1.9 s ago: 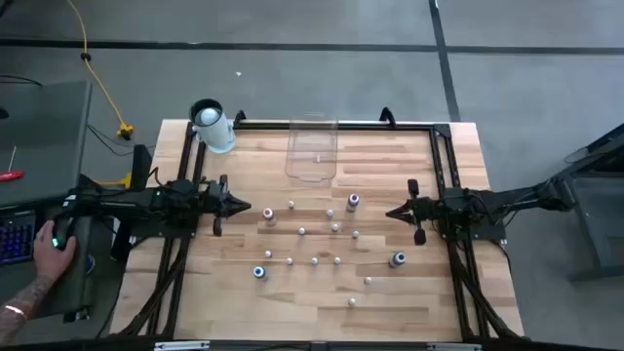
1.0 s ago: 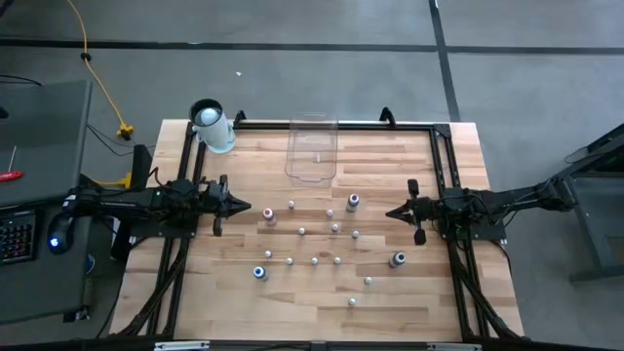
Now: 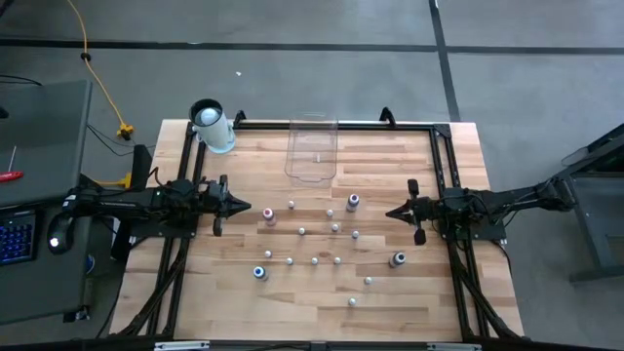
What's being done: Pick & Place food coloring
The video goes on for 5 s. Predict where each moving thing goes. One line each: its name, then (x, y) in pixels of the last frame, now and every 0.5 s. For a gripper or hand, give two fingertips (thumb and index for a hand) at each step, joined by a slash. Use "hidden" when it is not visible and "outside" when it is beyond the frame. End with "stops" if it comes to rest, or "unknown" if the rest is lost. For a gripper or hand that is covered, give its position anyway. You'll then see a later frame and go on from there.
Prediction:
robot's right gripper: (385, 214)/(385, 214) (385, 214)/(385, 214) (385, 213)/(385, 213) (386, 210)/(386, 210) (401, 191)/(401, 191) (394, 194)/(394, 194) (367, 215)/(367, 215) (369, 251)/(369, 251) (359, 286)/(359, 286) (359, 301)/(358, 301) (354, 302)/(350, 294)

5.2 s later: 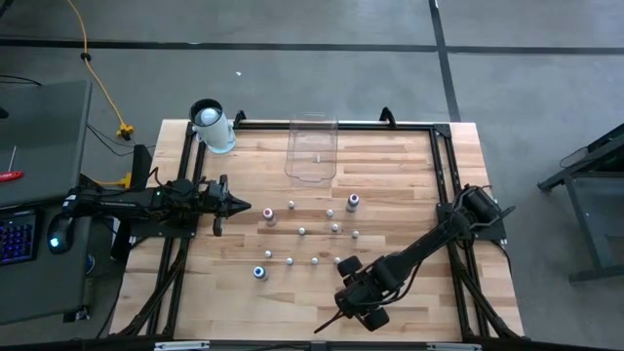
robot's right gripper: (356, 306)/(350, 295) (354, 309)/(348, 296) (354, 308)/(349, 295) (354, 307)/(350, 300) (353, 308)/(350, 303) (353, 308)/(351, 303) (349, 302)/(347, 296) (321, 279)/(321, 274) (299, 191)/(300, 187) (300, 140)/(302, 137) (303, 135)/(305, 133)

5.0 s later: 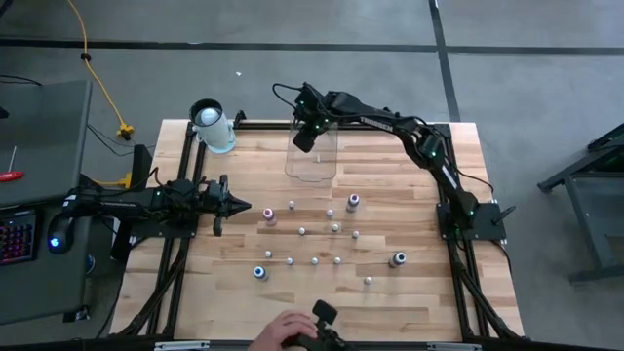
robot's right gripper: (303, 135)/(305, 133) (302, 138)/(303, 136) (302, 140)/(304, 138) (302, 144)/(304, 141) (300, 145)/(305, 141) (299, 137)/(305, 131) (310, 155)/(313, 146) (323, 193)/(324, 182) (343, 225)/(352, 217) (360, 264)/(370, 261) (363, 278)/(372, 277)

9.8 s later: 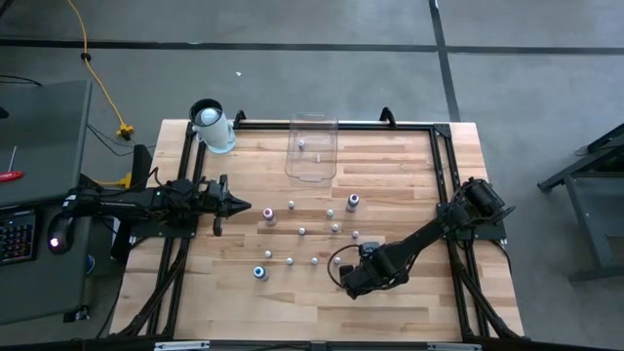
hand on the left: outside outside outside outside outside (327, 349)/(341, 347) (317, 341)/(331, 331) (304, 333)/(317, 318) (295, 337)/(308, 322) (290, 344)/(301, 329) (287, 345)/(298, 330)
robot's right gripper: (364, 280)/(371, 279) (366, 281)/(370, 281) (363, 284)/(366, 283) (358, 248)/(361, 247) (340, 166)/(343, 165) (331, 112)/(333, 110) (317, 134)/(319, 132) (312, 137)/(314, 135) (314, 140)/(315, 137) (315, 148)/(317, 146) (310, 155)/(312, 153)

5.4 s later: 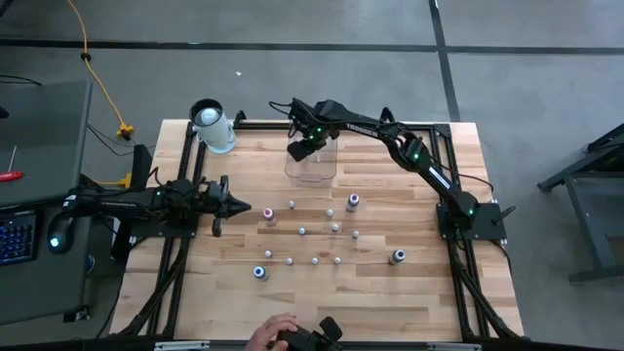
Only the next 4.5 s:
robot's right gripper: (306, 154)/(309, 152) (301, 151)/(305, 149) (302, 144)/(305, 141) (307, 143)/(310, 139) (332, 177)/(335, 172) (359, 216)/(362, 212) (363, 236)/(365, 231) (359, 241)/(360, 235) (369, 232)/(370, 226) (363, 238)/(363, 229)

